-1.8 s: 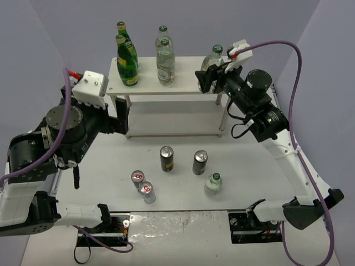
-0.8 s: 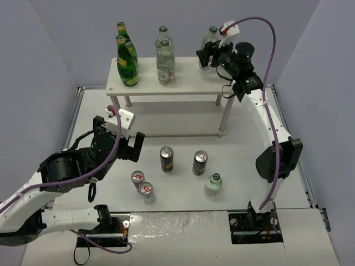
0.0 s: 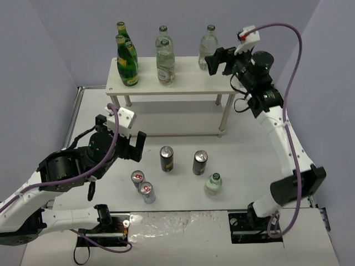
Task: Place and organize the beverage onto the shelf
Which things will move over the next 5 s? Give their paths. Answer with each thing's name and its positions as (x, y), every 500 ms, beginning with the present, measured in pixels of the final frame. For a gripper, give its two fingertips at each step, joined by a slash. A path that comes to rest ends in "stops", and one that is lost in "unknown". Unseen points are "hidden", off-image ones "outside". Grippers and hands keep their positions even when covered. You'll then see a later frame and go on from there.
clear glass bottle with green cap: (213, 185) (213, 185) (213, 185) (213, 185) hidden (176, 143) (168, 133) (166, 130) (170, 126) (210, 83) (212, 67)
left gripper: (100, 116)/(143, 132) (155, 114)/(187, 136) (198, 137)/(224, 164) (211, 152)/(231, 175) (209, 161)/(227, 178) (175, 134)/(195, 144) (150, 110)/(170, 114) (152, 108)/(173, 111) (118, 83)/(169, 101) (27, 94)/(90, 90) (54, 106)/(109, 107)
right gripper: (206, 58)/(230, 49) (245, 98)/(268, 92) (250, 106)/(273, 100) (249, 108)/(271, 102) (245, 107)/(265, 99) (224, 115)/(244, 99) (178, 142)/(190, 116) (161, 146)/(173, 121) (161, 136)/(174, 116) (200, 88)/(220, 81) (202, 69)/(222, 62)

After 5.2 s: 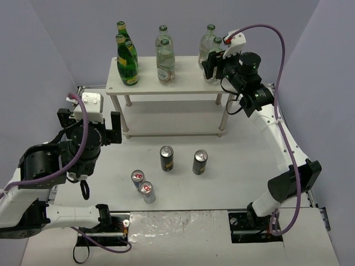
black can with yellow band: (166, 158) (166, 158) (166, 158) (166, 158) (166, 158) (166, 157) (161, 150) (161, 146) (159, 148) (169, 139) (185, 127)
left gripper: (63, 110)/(116, 112) (76, 111)/(125, 115) (93, 113)/(138, 121) (125, 125)/(162, 137) (152, 132)/(182, 143) (156, 137)/(179, 142) (148, 127)/(173, 132) (145, 117)/(165, 119) (149, 118)/(169, 121) (138, 118)/(163, 123) (121, 119)/(153, 127)
right gripper: (203, 63)/(223, 56) (197, 62)/(218, 56) (198, 68)/(222, 60) (208, 95)/(228, 86) (202, 134)/(220, 120) (200, 139)/(217, 125) (189, 149)/(204, 134) (160, 157)/(170, 138) (153, 154)/(166, 139) (162, 145)/(176, 133) (179, 131)/(193, 124)

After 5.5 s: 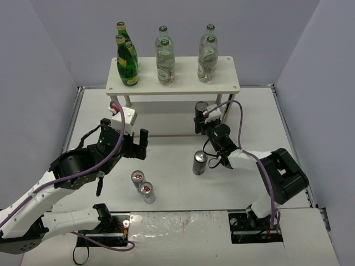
black can with yellow band: (200, 162) (200, 162) (200, 162) (200, 162) (200, 162) (200, 162) (196, 161) (165, 152) (151, 145) (153, 145) (156, 137)
left gripper: (105, 120)/(144, 130) (98, 122)/(137, 132) (95, 123)/(135, 133) (104, 124)/(143, 134) (164, 129)/(192, 149) (190, 136)/(216, 158) (191, 138)/(211, 153) (158, 129)/(178, 136) (138, 115)/(157, 119) (142, 114)/(163, 119) (115, 96)/(158, 113)
right gripper: (195, 119)/(209, 115) (193, 117)/(208, 114) (190, 119)/(213, 113) (195, 106)/(217, 103) (214, 113)/(233, 111) (227, 123)/(247, 122) (220, 129)/(239, 124) (191, 149)/(202, 129) (156, 152)/(165, 131) (147, 150)/(159, 135) (150, 142)/(164, 127)

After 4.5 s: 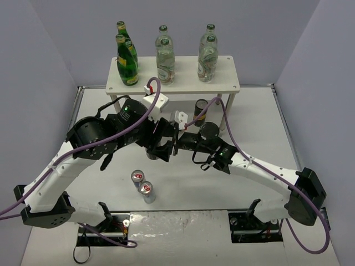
black can with yellow band: (153, 145) (154, 138) (173, 119) (179, 117) (179, 114) stops
left gripper: (144, 115)/(164, 119) (120, 95)/(162, 112) (56, 119)/(104, 129) (63, 142)/(105, 153) (73, 142)/(113, 154) (79, 142)/(118, 152) (90, 140)/(128, 145) (107, 144)/(140, 147) (117, 152)/(145, 157) (119, 156)/(143, 159) (119, 158)/(140, 156)
right gripper: (147, 151)/(159, 135) (149, 144)/(162, 128) (166, 124)/(180, 119) (172, 120)/(186, 117) (171, 117)/(188, 114) (169, 119)/(191, 115) (169, 126)/(192, 122) (181, 128)/(204, 125) (189, 135)/(212, 131) (190, 139)/(214, 134) (191, 141)/(214, 134)

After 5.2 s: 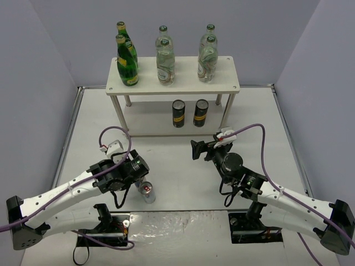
silver and blue can with red tab: (139, 181) (141, 180) (141, 174) (150, 157) (155, 153) (158, 151) (162, 147) (159, 133) (156, 121) (157, 114) (159, 114)
left gripper: (119, 158)/(139, 155) (127, 158)/(146, 157) (127, 153)/(145, 155) (133, 134)/(151, 134) (140, 127)/(158, 126) (127, 117)/(154, 113) (103, 100)/(143, 92) (78, 119)/(121, 113) (80, 141)/(120, 141) stops
right gripper: (192, 141)/(215, 135) (192, 141)/(215, 135) (189, 143)/(211, 135) (169, 159)/(183, 143) (155, 163)/(166, 142) (153, 156)/(165, 139) (155, 149)/(169, 140) (153, 133)/(167, 128) (150, 120)/(164, 116) (149, 115)/(166, 111) (146, 117)/(169, 110)

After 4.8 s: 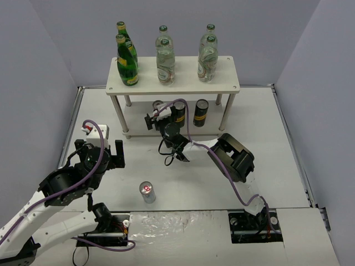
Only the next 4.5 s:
silver and blue can with red tab: (147, 192) (147, 192) (147, 192) (147, 192) (147, 192) (145, 188) (136, 165) (133, 161) stops
left gripper: (79, 140)/(119, 141) (80, 140)/(120, 141) (95, 136)/(132, 142) (119, 150)/(152, 157) (133, 164)/(161, 169) (134, 171)/(154, 172) (121, 143)/(142, 144) (125, 137)/(145, 139) (127, 134)/(147, 137) (93, 109)/(135, 112)
right gripper: (146, 116)/(170, 109) (145, 120)/(169, 114) (151, 116)/(176, 111) (171, 131)/(194, 128) (178, 140)/(201, 136) (178, 146)/(200, 139) (157, 169)/(171, 150) (135, 172)/(147, 148) (133, 169)/(144, 152) (133, 167)/(142, 154)

